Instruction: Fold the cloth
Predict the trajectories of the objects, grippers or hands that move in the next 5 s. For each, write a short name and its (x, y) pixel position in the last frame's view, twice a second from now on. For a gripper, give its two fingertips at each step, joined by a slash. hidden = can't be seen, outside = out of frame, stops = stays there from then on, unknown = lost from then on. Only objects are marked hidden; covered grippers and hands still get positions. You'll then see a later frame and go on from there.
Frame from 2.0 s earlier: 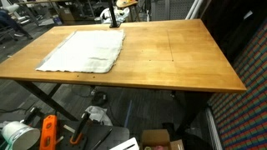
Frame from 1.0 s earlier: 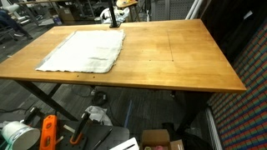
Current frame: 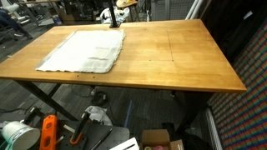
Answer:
white cloth: (86, 51) (86, 51) (86, 51) (86, 51) (86, 51) (86, 51) (85, 51) (84, 49) (82, 48) stops
gripper: (94, 21)/(71, 15) (112, 40)/(94, 34) (121, 52)/(104, 47) (121, 58)/(104, 52) (117, 62)/(100, 56) (112, 63)/(99, 58) (105, 62)/(102, 61) (104, 55)/(103, 55) (101, 48)/(101, 48) (104, 43)/(103, 42) (101, 49)/(100, 49)

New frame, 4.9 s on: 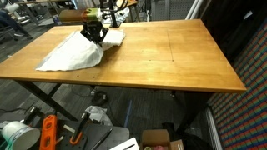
white cloth: (81, 49) (80, 49) (79, 49) (77, 49) (76, 49) (74, 49) (73, 49) (72, 50) (71, 50) (70, 50) (69, 49)
gripper: (101, 48)/(100, 48) (99, 51)/(98, 51) (91, 51)/(90, 52) (81, 50)/(81, 50) (75, 49)/(75, 49) (69, 50)/(68, 50) (64, 52)/(64, 52) (59, 55)/(58, 55) (54, 57)/(54, 57) (51, 57)/(51, 57) (49, 49)/(48, 49)

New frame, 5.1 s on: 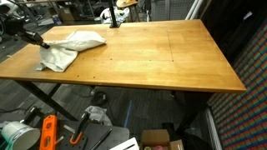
gripper: (48, 48)/(48, 48) (45, 40)/(44, 40) (46, 51)/(43, 52) (47, 56)/(34, 60) (66, 51)/(49, 55) (78, 50)/(60, 53) (78, 58)/(59, 61) (82, 65)/(64, 67) (87, 65)/(69, 67) (95, 65)/(79, 71) (95, 63)/(79, 70)

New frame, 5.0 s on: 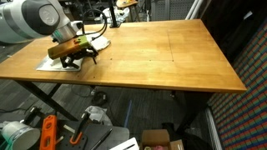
gripper: (95, 63)/(79, 70) (91, 51)/(74, 57) (68, 47)/(48, 49) (62, 45)/(40, 46) (62, 43)/(41, 46) (77, 25)/(57, 30) (100, 34)/(84, 35) (111, 41)/(96, 40) (111, 44)/(100, 43) (106, 44)/(104, 43) (98, 42)/(96, 42)

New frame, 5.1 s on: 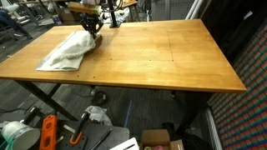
gripper: (95, 39)/(93, 39) (83, 25)/(81, 25) (64, 24)/(60, 24) (76, 29)/(64, 32) (88, 37)/(75, 40) (95, 40)/(82, 42) (93, 42)/(87, 43) (95, 41)/(86, 42) (99, 40)/(87, 40) (96, 41)/(92, 41) (95, 39)/(94, 39)

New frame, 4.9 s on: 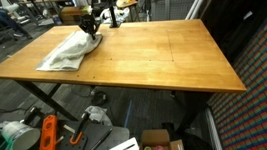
white cloth: (72, 51) (72, 51) (70, 49) (68, 48) (67, 47) (69, 46) (69, 48) (69, 49) stops
gripper: (94, 40)/(94, 40) (90, 35)/(90, 35) (75, 29)/(75, 29) (59, 27)/(58, 27) (55, 24)/(54, 24) (65, 21)/(65, 21) (67, 21)/(66, 21) (62, 24)/(58, 25) (62, 14)/(49, 17) (74, 19)/(65, 24) (80, 28)/(73, 33)

